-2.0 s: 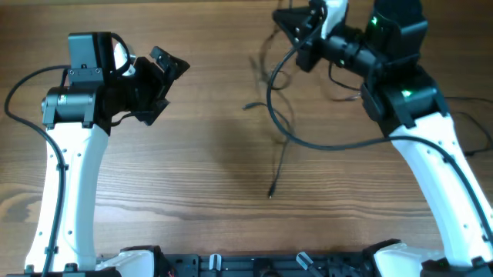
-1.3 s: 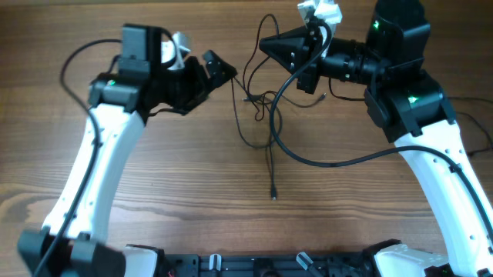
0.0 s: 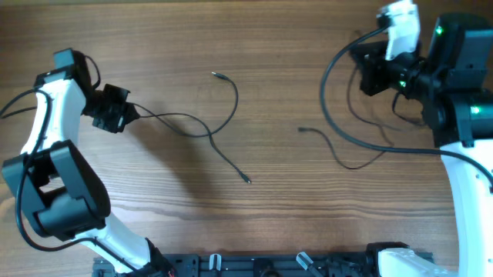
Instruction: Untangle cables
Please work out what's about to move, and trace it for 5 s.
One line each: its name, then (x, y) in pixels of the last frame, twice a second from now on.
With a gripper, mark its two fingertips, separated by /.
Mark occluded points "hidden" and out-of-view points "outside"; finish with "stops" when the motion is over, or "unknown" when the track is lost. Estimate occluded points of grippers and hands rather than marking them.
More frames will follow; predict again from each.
short thick black USB cable: (206, 127) (212, 128) (215, 129) stops
long thin black cable: (364, 125) (326, 113) (303, 108) (295, 114) (288, 122) (284, 129) (282, 131) (280, 131) (278, 130) (316, 108) (374, 77)
robot's left gripper: (139, 117)/(139, 117) (161, 114)/(161, 114) (162, 113)/(162, 113) (171, 111)/(172, 111) (178, 111)/(181, 107) (178, 111)/(181, 107) (177, 112)/(182, 106) (177, 112)/(182, 106) (174, 116)/(185, 103) (168, 123)/(191, 96) (168, 123)/(191, 96)
robot's right gripper: (352, 50)/(352, 50) (344, 39)/(345, 38) (375, 113)/(376, 113) (294, 105)/(318, 95) (277, 118)/(306, 110) (278, 120)/(307, 111) (267, 130)/(295, 116) (265, 133)/(294, 118) (264, 130)/(291, 116) (333, 95)/(334, 95) (441, 32)/(443, 32)

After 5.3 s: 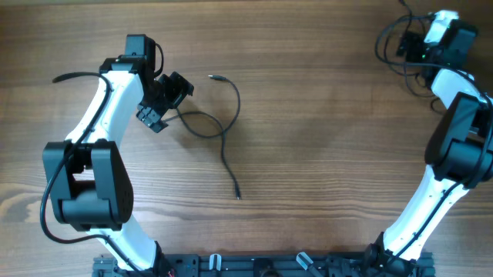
short thick black USB cable: (218, 129) (218, 129) (218, 129) (218, 129) (210, 129) (259, 102) (312, 73) (317, 71) stops
robot's left gripper: (168, 123)/(191, 96) (168, 123)/(191, 96) (168, 123)/(191, 96) (168, 121)/(191, 93) (140, 138)/(158, 106) (138, 141)/(155, 109) stops
robot's right gripper: (399, 37)/(432, 42) (405, 12)/(445, 19) (308, 45)/(339, 46) (218, 133)/(234, 106) (207, 137)/(211, 125) (273, 87)/(274, 87) (321, 74)/(321, 74) (340, 27)/(386, 12) (402, 146)/(458, 148) (399, 134)/(440, 151) (420, 132)/(449, 156)

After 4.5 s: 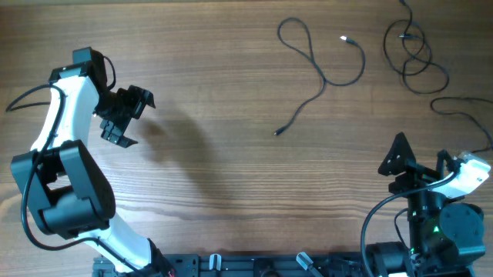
robot's left gripper: (138, 141)/(154, 109) (138, 141)/(154, 109) (138, 141)/(154, 109) (138, 141)/(154, 109) (137, 141)/(154, 108) (121, 115)/(147, 79) (95, 221)/(123, 201) (123, 177)/(147, 167) (144, 149)/(177, 147) (145, 148)/(179, 146) (148, 145)/(187, 151)
robot's right gripper: (400, 134)/(441, 151) (422, 132)/(449, 157) (404, 135)/(431, 155) (389, 136)/(430, 148) stops

